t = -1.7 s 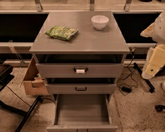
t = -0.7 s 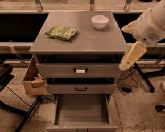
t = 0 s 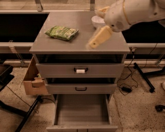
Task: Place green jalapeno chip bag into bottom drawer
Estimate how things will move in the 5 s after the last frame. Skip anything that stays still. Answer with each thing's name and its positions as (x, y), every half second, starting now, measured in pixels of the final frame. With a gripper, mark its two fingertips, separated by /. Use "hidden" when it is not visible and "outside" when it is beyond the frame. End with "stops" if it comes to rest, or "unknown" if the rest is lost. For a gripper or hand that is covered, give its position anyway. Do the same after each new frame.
green jalapeno chip bag: (61, 33) (61, 33) (61, 33) (61, 33) (61, 33) (61, 33) (61, 33) (59, 33) (57, 32) (56, 31) (57, 28)
robot gripper: (88, 47)/(95, 12) (80, 43)/(91, 14) (71, 39)/(86, 15) (65, 37)/(82, 18) (64, 38)/(78, 21) (61, 39)/(74, 23) (59, 38)/(68, 27) (58, 36)/(63, 29) (58, 34)/(61, 30) (57, 31)/(60, 28) (59, 28)/(61, 25)

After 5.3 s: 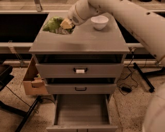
green jalapeno chip bag: (59, 26) (70, 36) (85, 55) (91, 72) (89, 77) (88, 86) (89, 101) (90, 108) (88, 114) (84, 116) (80, 117)
robot gripper: (61, 26)/(63, 22) (73, 35)/(75, 31) (87, 55)/(90, 50) (93, 72)/(96, 67) (91, 77)/(94, 72) (89, 86)/(92, 82) (91, 100)/(93, 97) (91, 108)/(94, 105) (90, 113)/(92, 110) (86, 115)/(88, 112) (81, 116)/(83, 113)

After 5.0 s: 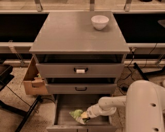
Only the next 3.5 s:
green jalapeno chip bag: (80, 117) (79, 117) (79, 117) (81, 118) (84, 117) stops
robot gripper: (81, 116)/(83, 113) (80, 116)/(82, 114) (80, 117)/(82, 114) (77, 118)/(83, 112) (74, 120)/(87, 109) (74, 121)/(87, 110) (78, 127)/(92, 113) (95, 131)/(106, 121)

